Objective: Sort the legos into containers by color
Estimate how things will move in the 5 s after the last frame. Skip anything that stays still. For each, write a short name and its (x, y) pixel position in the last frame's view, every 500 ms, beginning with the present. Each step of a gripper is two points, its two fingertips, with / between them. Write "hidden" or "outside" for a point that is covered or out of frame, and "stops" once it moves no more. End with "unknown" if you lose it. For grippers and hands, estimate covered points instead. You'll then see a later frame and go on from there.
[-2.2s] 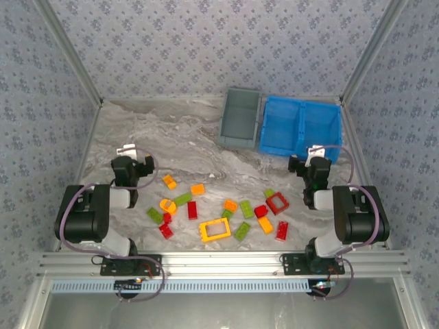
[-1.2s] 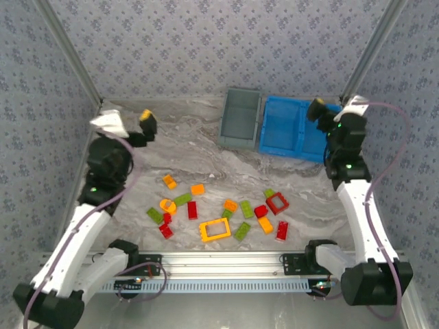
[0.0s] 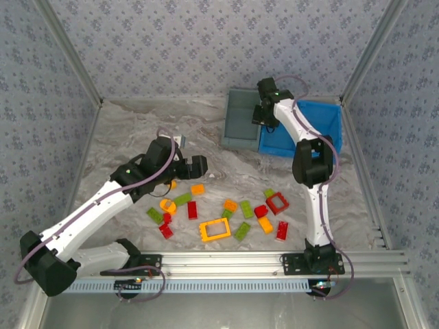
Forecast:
gray bin: (243, 119) (219, 128) (204, 130) (199, 130) stops
blue two-compartment bin: (301, 129) (278, 135) (263, 137) (258, 137) stops
yellow window frame lego: (215, 230) (215, 230) (215, 230) (215, 230) (215, 230) (215, 230) (215, 230) (215, 225) (206, 186) (195, 135) (199, 120)
robot's left gripper: (179, 165)/(203, 163) (168, 170)/(193, 166) (161, 174)/(186, 170) (156, 180)/(182, 175) (171, 186)/(188, 184) (202, 215)/(211, 223) (208, 218)/(213, 226) (211, 218)/(213, 221) (205, 197)/(206, 198) (182, 129)/(183, 129) (192, 119)/(194, 119)
robot's right gripper: (257, 122)/(267, 124) (241, 129)/(247, 130) (216, 134)/(222, 135) (210, 131)/(221, 134) (216, 125)/(230, 126) (235, 201)/(248, 196) (244, 225)/(256, 220) (249, 222)/(261, 218) (250, 203)/(263, 199) (221, 154)/(238, 150) (216, 139)/(234, 136)

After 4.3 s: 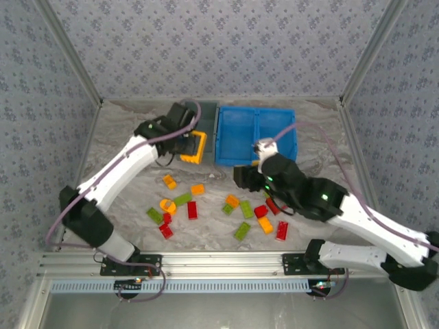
yellow window frame lego: (193, 147) (198, 118) (201, 123) hidden (205, 127) stops
red window frame lego: (277, 203) (277, 203) (277, 203) (277, 203) (277, 203) (277, 203) (277, 203) (277, 203) (278, 200) (281, 178) (273, 139)
small green brick: (269, 193) (269, 193) (269, 193) (269, 193) (269, 193) (269, 193) (269, 193) (269, 193) (269, 188) (269, 184) (269, 184)
robot's left gripper: (185, 145)/(187, 146) (190, 117)/(192, 118) (194, 121)/(195, 121) (199, 125)/(201, 125) (197, 124)/(206, 124) (189, 109)/(201, 107) (215, 194)/(227, 201) (215, 200)/(227, 207) (217, 201)/(230, 207) (219, 193)/(232, 199) (234, 161)/(251, 166)
robot's right gripper: (236, 168)/(253, 164) (222, 144)/(240, 141) (192, 140)/(210, 133) (186, 140)/(204, 133) (198, 138)/(216, 133) (253, 142)/(270, 144) (283, 195)/(295, 199) (280, 200)/(291, 202) (281, 200)/(288, 201) (289, 185)/(295, 186) (276, 136)/(281, 136)

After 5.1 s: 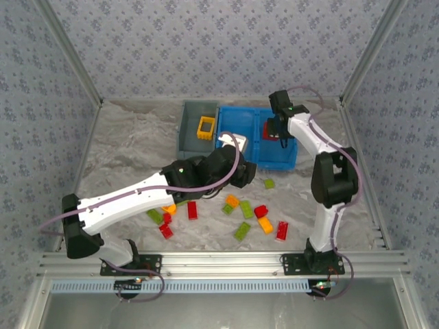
robot's left gripper: (234, 160)/(251, 165) (231, 160)/(247, 165) (210, 167)/(226, 170) (148, 199)/(161, 190) (149, 217)/(160, 205) (148, 216)/(158, 204) (146, 217)/(157, 207) (151, 221)/(162, 213) (151, 218)/(157, 214) (201, 165)/(208, 164) (237, 149)/(243, 150)
robot's right gripper: (276, 133)/(280, 134) (270, 131)/(275, 132) (267, 130)/(276, 131) (242, 127)/(258, 125) (183, 223)/(194, 206) (178, 223)/(189, 206) (176, 223)/(187, 206) (175, 224)/(187, 207) (176, 223)/(187, 207) (216, 173)/(236, 163) (260, 166)/(283, 163)

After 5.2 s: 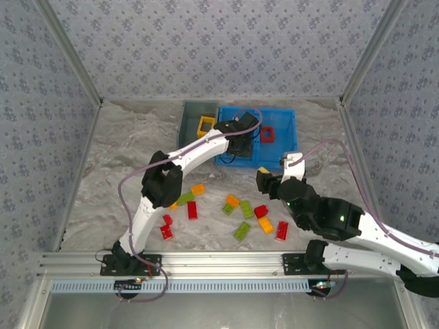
long red brick: (282, 230) (282, 230) (282, 230) (281, 230) (281, 220) (280, 187) (272, 146) (267, 152) hidden (267, 152) (267, 152)
robot's left gripper: (236, 150)/(243, 151) (232, 149)/(243, 150) (229, 176)/(249, 185) (219, 206)/(238, 216) (221, 205)/(240, 215) (218, 185)/(239, 194) (217, 173)/(239, 181) (191, 172)/(214, 173) (153, 190)/(169, 179) (163, 188)/(176, 180) (166, 184)/(171, 181)
robot's right gripper: (262, 168)/(285, 165) (278, 174)/(297, 176) (284, 218)/(298, 223) (277, 224)/(289, 229) (278, 224)/(285, 226) (283, 169)/(290, 172) (270, 142)/(276, 144) (268, 136)/(280, 140) (206, 187)/(219, 175) (186, 214)/(197, 198) (185, 213)/(197, 197)

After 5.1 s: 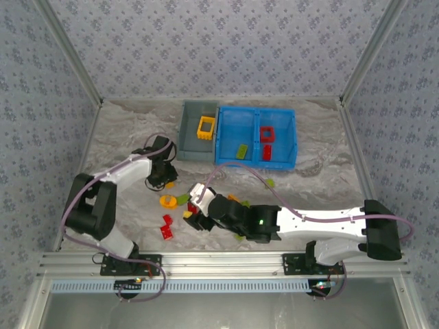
yellow stepped brick: (169, 181) (183, 162) (198, 144) (203, 146) stops
robot's left gripper: (165, 182)/(171, 180) (190, 138)/(197, 137) (199, 139)/(205, 138) (196, 145)/(208, 143) (191, 133)/(207, 130) (208, 190)/(226, 199) (211, 201)/(231, 211) (208, 200)/(229, 209) (180, 182)/(205, 186) (177, 182)/(202, 186) (164, 187)/(189, 184)
robot's right gripper: (186, 211)/(198, 195) (210, 167)/(228, 157) (207, 162)/(225, 154) (208, 164)/(227, 156) (239, 165)/(259, 162) (266, 185)/(285, 185) (264, 186)/(277, 186) (264, 182)/(272, 182) (236, 153)/(243, 151) (229, 150)/(237, 149) (226, 149)/(238, 148)

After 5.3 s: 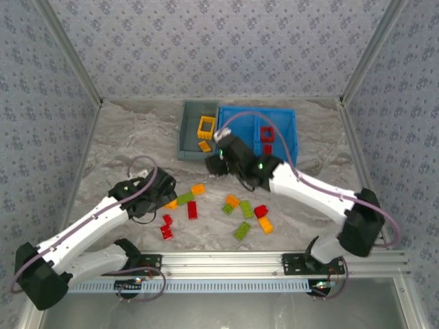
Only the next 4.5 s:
yellow arch lego: (168, 202) (168, 201) (169, 201) (169, 201) (185, 149) (190, 122) (192, 126) (185, 129) stops
robot's left gripper: (146, 205)/(168, 193) (157, 211)/(168, 192) (164, 208)/(171, 193) (164, 202)/(169, 194) (177, 142)/(185, 136) (187, 112)/(197, 111) (189, 120)/(198, 120) (189, 117)/(203, 117) (185, 116)/(205, 113) (205, 198)/(221, 211)
robot's right gripper: (211, 160)/(225, 154) (190, 220)/(202, 205) (188, 220)/(201, 205) (192, 215)/(205, 202) (223, 160)/(242, 152) (199, 150)/(218, 140) (199, 146)/(218, 137) (207, 148)/(227, 141) (251, 174)/(270, 172) (261, 202)/(276, 211)

